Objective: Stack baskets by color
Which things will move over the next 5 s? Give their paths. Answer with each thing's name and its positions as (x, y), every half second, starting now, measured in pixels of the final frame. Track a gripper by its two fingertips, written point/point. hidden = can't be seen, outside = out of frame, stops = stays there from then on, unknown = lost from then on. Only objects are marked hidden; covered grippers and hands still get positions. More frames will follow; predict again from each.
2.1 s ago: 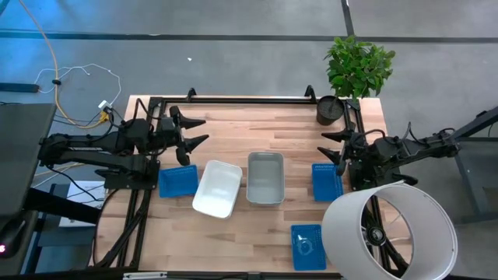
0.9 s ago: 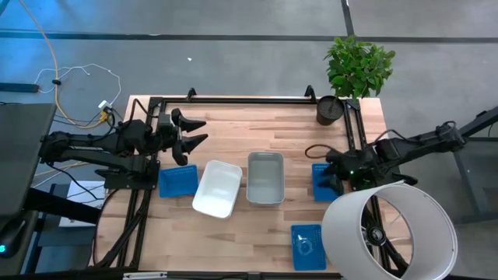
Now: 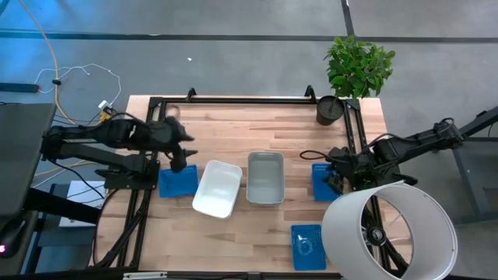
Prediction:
blue plastic basket: (178, 181) (178, 181) (178, 182) (178, 184) (188, 163) (217, 128) (261, 131) (264, 126) (268, 120) (276, 120) (290, 127)
robot's left gripper: (196, 139)/(199, 150) (174, 159)/(177, 167) (178, 168)/(179, 175) (179, 173)/(179, 174) (181, 151)/(181, 151) (207, 116)/(207, 116) (255, 121)/(255, 121) (256, 110)/(256, 110) (259, 113)/(259, 113) (259, 114)/(259, 114) (262, 117)/(267, 121)
robot's right gripper: (322, 180)/(326, 170) (321, 176)/(325, 166) (321, 175)/(325, 165) (321, 175)/(325, 165) (315, 168)/(319, 157) (309, 160)/(312, 148) (294, 158)/(297, 146) (284, 137)/(293, 129) (278, 135)/(288, 127) (281, 126)/(285, 123) (288, 122)/(288, 122)

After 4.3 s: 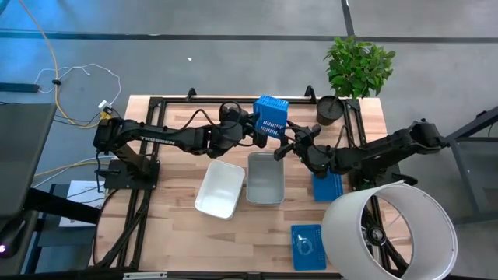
blue plastic basket: (270, 117) (284, 124) (299, 132) (310, 140) (317, 148) (324, 157) (328, 159) (325, 160) (317, 162) (318, 159) (320, 156)
robot's left gripper: (259, 114)/(259, 114) (261, 116)/(263, 117) (262, 122)/(268, 130) (235, 119)/(240, 131) (218, 124)/(223, 135) stops
robot's right gripper: (277, 129)/(286, 123) (285, 123)/(286, 123) (303, 118)/(303, 118) (329, 142)/(329, 142) (339, 164)/(339, 164) (341, 177)/(341, 177) (345, 166)/(345, 166) (342, 166)/(342, 166) (332, 168)/(332, 168) (335, 163)/(335, 163) (335, 161)/(335, 161)

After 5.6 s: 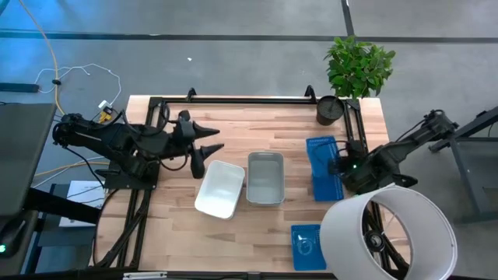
blue plastic basket: (323, 157) (328, 169) (331, 175) (330, 175) (326, 170) (324, 166) stops
blue plastic basket: (327, 182) (327, 182) (327, 182) (327, 182) (327, 178) (324, 171) (321, 167) stops
robot's right gripper: (336, 162)/(336, 162) (343, 173)/(343, 173) (348, 178)/(348, 178) (346, 179)/(346, 179) (341, 176)/(341, 176) (339, 172)/(339, 172) (333, 171)/(333, 171) (331, 168)/(336, 169) (327, 161)/(337, 161) (315, 153)/(322, 148) (294, 155)/(295, 149)

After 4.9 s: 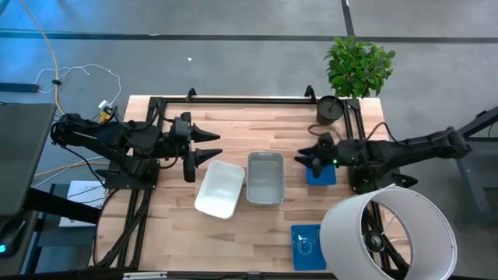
blue plastic basket: (308, 247) (308, 247) (308, 247) (308, 247) (308, 247) (308, 247) (308, 247) (308, 248) (308, 249) (302, 236) (286, 205)
robot's left gripper: (221, 137)/(223, 149) (232, 145)/(232, 156) stops
robot's right gripper: (296, 159)/(299, 152) (294, 151)/(295, 141) (294, 151)/(295, 141) (292, 164)/(292, 155) (304, 198)/(302, 190) (310, 219)/(307, 210) (312, 229)/(309, 220) (312, 233)/(309, 223) (309, 227)/(309, 226) (300, 228)/(300, 228) (277, 203)/(277, 203)

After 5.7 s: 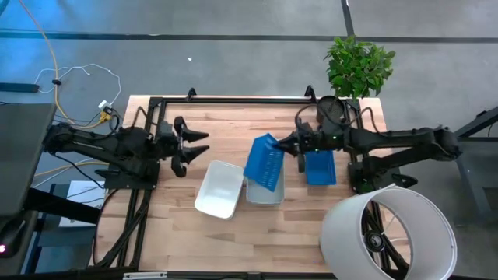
blue plastic basket: (321, 166) (321, 166) (321, 166) (321, 166) (321, 167) (321, 170) (320, 173) (320, 176) stops
blue plastic basket: (321, 167) (321, 167) (321, 167) (321, 167) (321, 168) (321, 171) (320, 174) stops
blue plastic basket: (265, 162) (271, 158) (283, 149) (315, 147) (321, 163) (321, 169) (320, 171) (320, 174) stops
robot's right gripper: (273, 147)/(273, 147) (280, 143)/(280, 143) (292, 131)/(292, 131) (326, 134)/(326, 134) (328, 145)/(328, 145) (323, 153)/(323, 153) (320, 158)/(320, 158) (320, 158)/(320, 158) (318, 159)/(316, 153) (316, 154)/(316, 144) (305, 140)/(305, 131)

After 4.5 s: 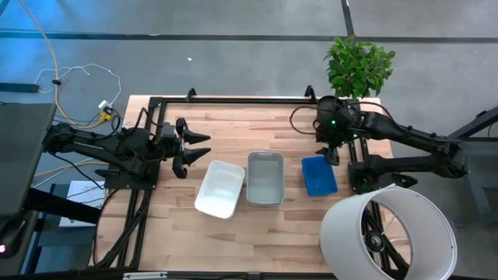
robot's left gripper: (210, 137)/(211, 148) (212, 132)/(212, 143) (212, 131)/(212, 141) (205, 143)/(205, 144) (196, 153)/(196, 153) (192, 157)/(192, 157) (196, 158)/(196, 158) stops
robot's right gripper: (316, 154)/(316, 144) (305, 140)/(305, 131) (298, 151)/(296, 142) (297, 149)/(297, 148) (297, 148)/(297, 148) (297, 148)/(297, 148) (297, 148)/(297, 148) (303, 151)/(303, 151) (318, 155)/(318, 155) (316, 158)/(316, 158) (313, 160)/(313, 160)

